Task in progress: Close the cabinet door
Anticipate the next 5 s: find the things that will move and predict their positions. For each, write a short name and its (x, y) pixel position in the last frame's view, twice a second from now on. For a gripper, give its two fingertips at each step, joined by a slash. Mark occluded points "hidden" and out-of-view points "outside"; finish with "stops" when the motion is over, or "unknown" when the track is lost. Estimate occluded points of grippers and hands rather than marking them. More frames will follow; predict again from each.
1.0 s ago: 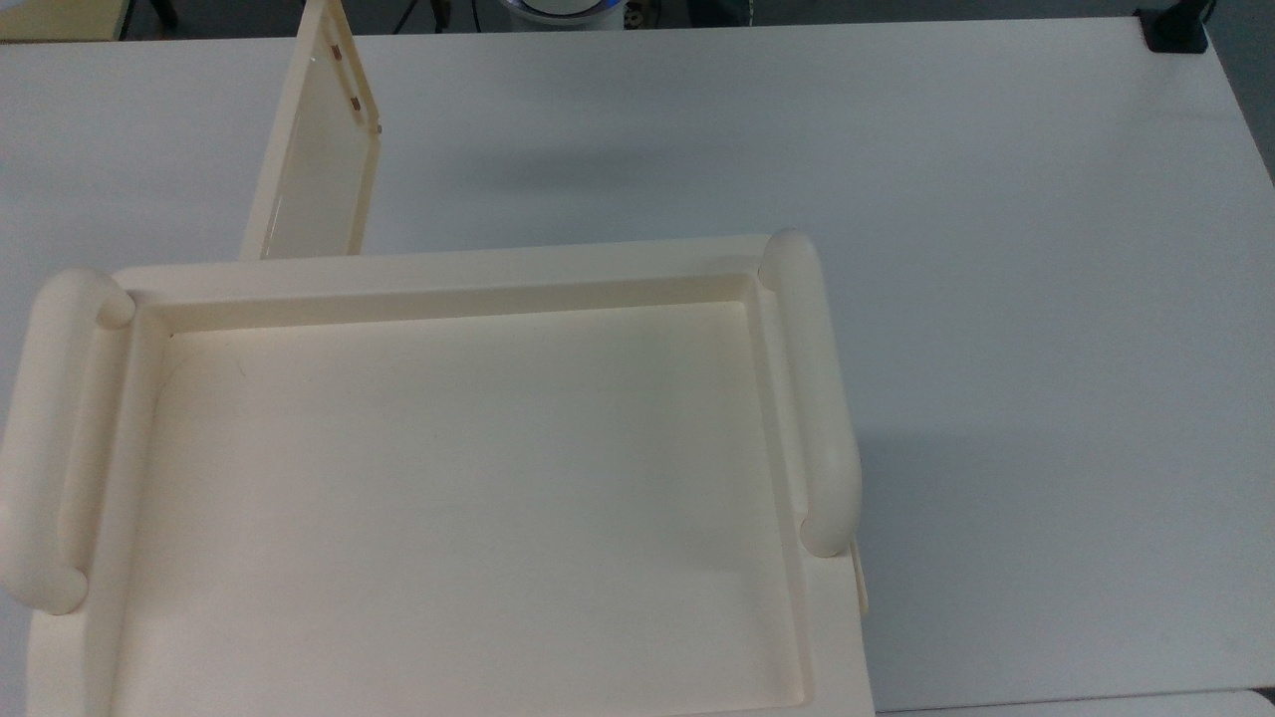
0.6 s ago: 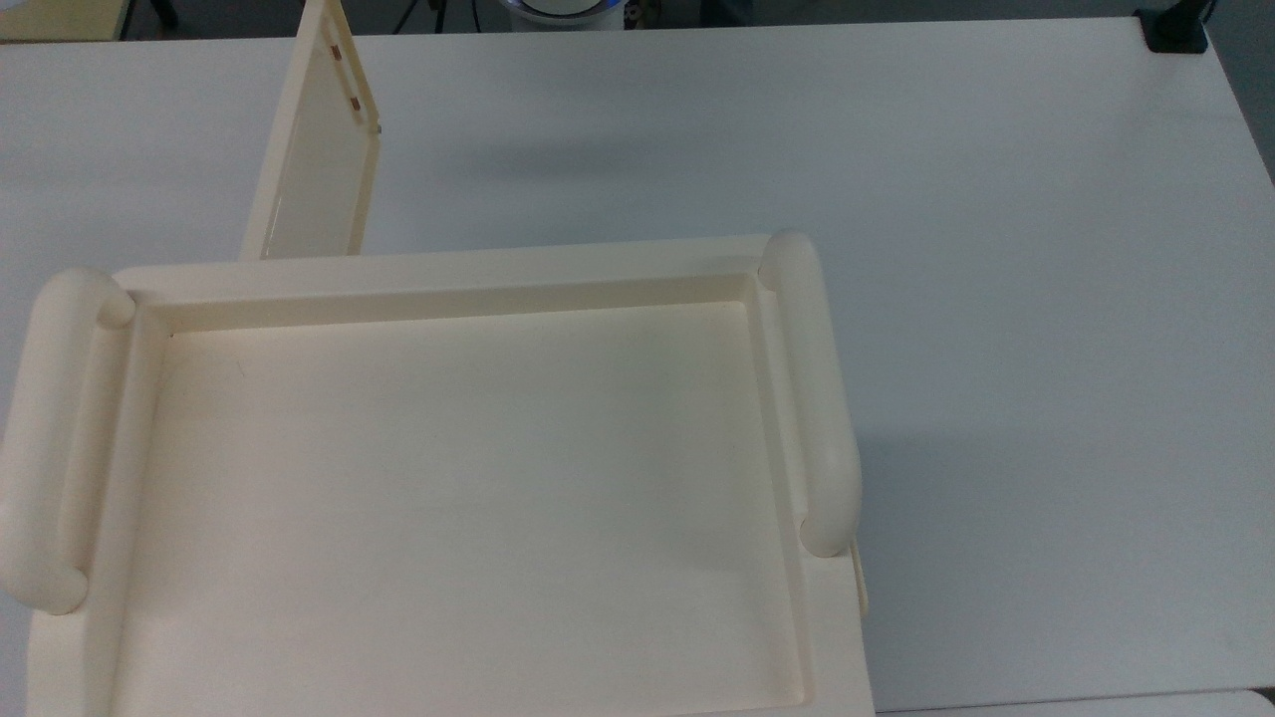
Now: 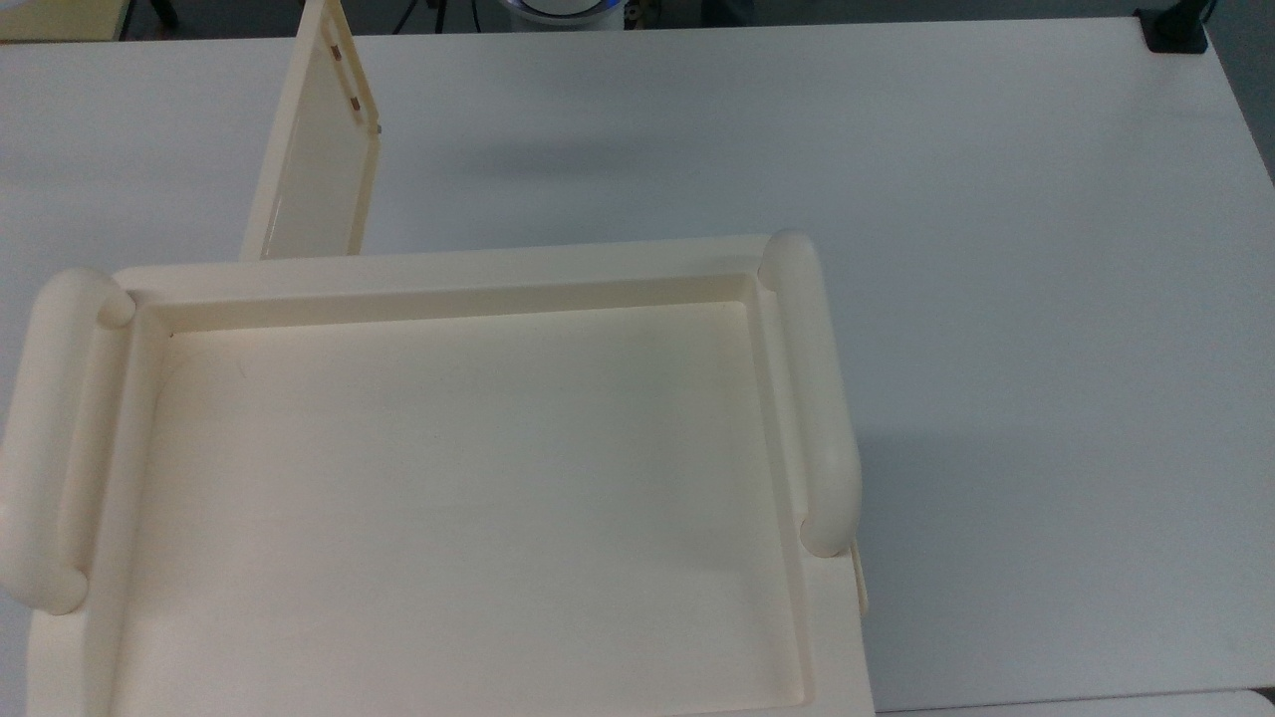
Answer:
cream cabinet door: (315, 185) (315, 185) (315, 185) (315, 185) (319, 186) (354, 195) (427, 218) (492, 293) hidden hidden hidden
gripper: (321, 8)/(435, 7) (321, 9)/(433, 3) outside (245, 8)/(266, 2) (221, 89)/(243, 82) (326, 125)/(345, 115) (430, 178)/(452, 169) (565, 261)/(589, 255) (611, 338)/(641, 333) (572, 259)/(605, 255) (454, 92)/(553, 90)

